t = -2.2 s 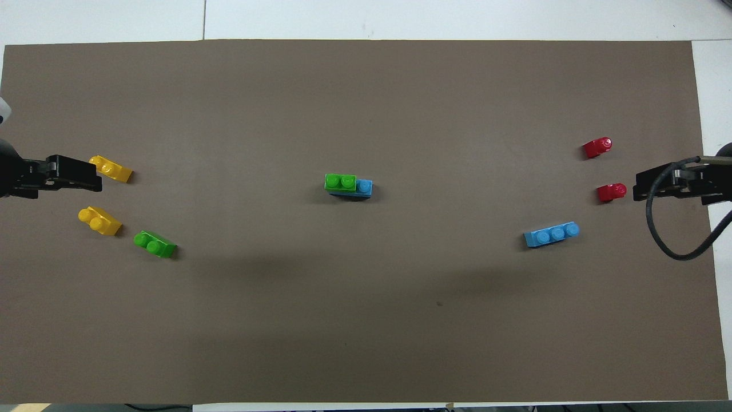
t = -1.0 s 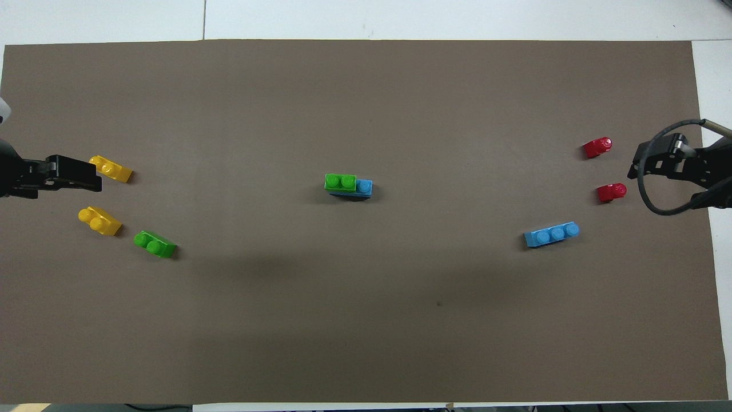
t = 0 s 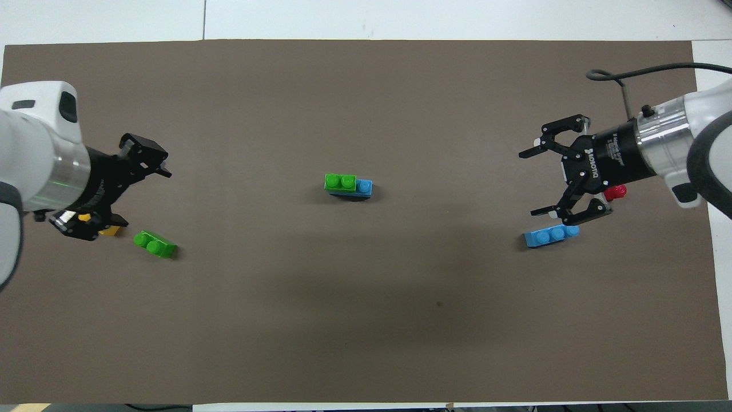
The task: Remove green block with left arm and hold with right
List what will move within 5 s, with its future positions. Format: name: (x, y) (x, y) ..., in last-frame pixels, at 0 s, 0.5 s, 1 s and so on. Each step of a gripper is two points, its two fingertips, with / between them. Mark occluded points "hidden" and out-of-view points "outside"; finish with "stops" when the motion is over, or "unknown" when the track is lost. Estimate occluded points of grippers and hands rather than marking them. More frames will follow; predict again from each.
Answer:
robot's left gripper: (162, 172)/(122, 217) (245, 178)/(231, 233) (284, 170)/(284, 220) (306, 165)/(309, 210) (320, 161)/(326, 204) (326, 160)/(333, 202) (331, 165)/(338, 205) (332, 169)/(339, 209) (331, 170)/(338, 210) (332, 170)/(339, 210) (333, 173)/(335, 189)
robot's right gripper: (533, 210)/(522, 158) (462, 204)/(456, 155) (424, 202)/(422, 157) (398, 203)/(399, 161) (380, 201)/(382, 159) (370, 201)/(372, 161) (365, 203)/(367, 163) (363, 202)/(365, 166) (364, 197)/(366, 168) (354, 191)/(356, 176) (355, 191)/(356, 177)

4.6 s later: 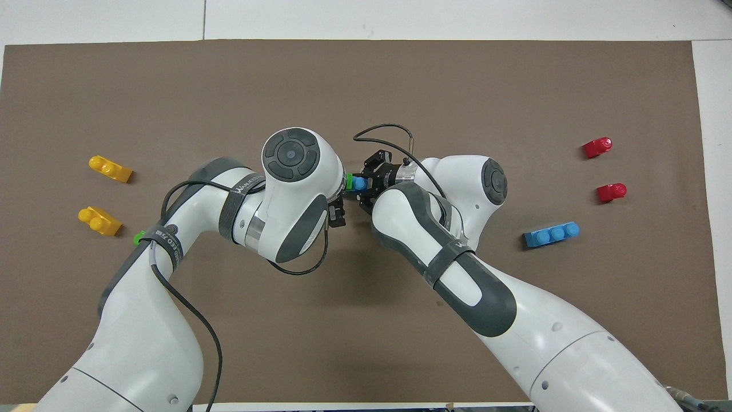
green block: (339, 182) (337, 182) (330, 177) (269, 175) (211, 176) (171, 184) (162, 187) stops
long blue block: (347, 185) (347, 185) (348, 184) (391, 155) (453, 138) (532, 151) (538, 168) (535, 174) stops
robot's left gripper: (332, 170)/(339, 208) (333, 173)/(335, 189) (325, 171)/(328, 188) (263, 163)/(264, 180) (202, 165)/(196, 181) (169, 172)/(161, 187) (163, 175)/(155, 189) (163, 174)/(155, 187) (164, 172)/(155, 185) (163, 157)/(141, 191) (139, 152)/(101, 180)
robot's right gripper: (355, 191)/(356, 177) (355, 191)/(356, 177) (354, 191)/(356, 177) (367, 177)/(367, 162) (470, 142)/(468, 126) (547, 158)/(545, 142) (545, 175)/(542, 160) (541, 180)/(539, 166) (541, 183)/(537, 163) (562, 172)/(558, 128) (613, 165)/(596, 118)

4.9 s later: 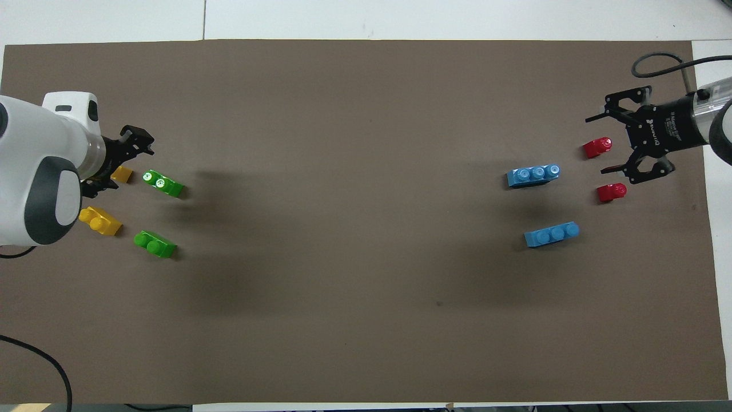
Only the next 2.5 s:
robot's left gripper: (146, 150)/(113, 182) (108, 158)/(54, 174) (81, 193)/(17, 204) (82, 202)/(18, 206) (85, 195)/(25, 202) (85, 194)/(24, 202)
robot's right gripper: (603, 168)/(589, 121) (673, 164)/(628, 131) outside/(674, 179) outside/(670, 187) stops

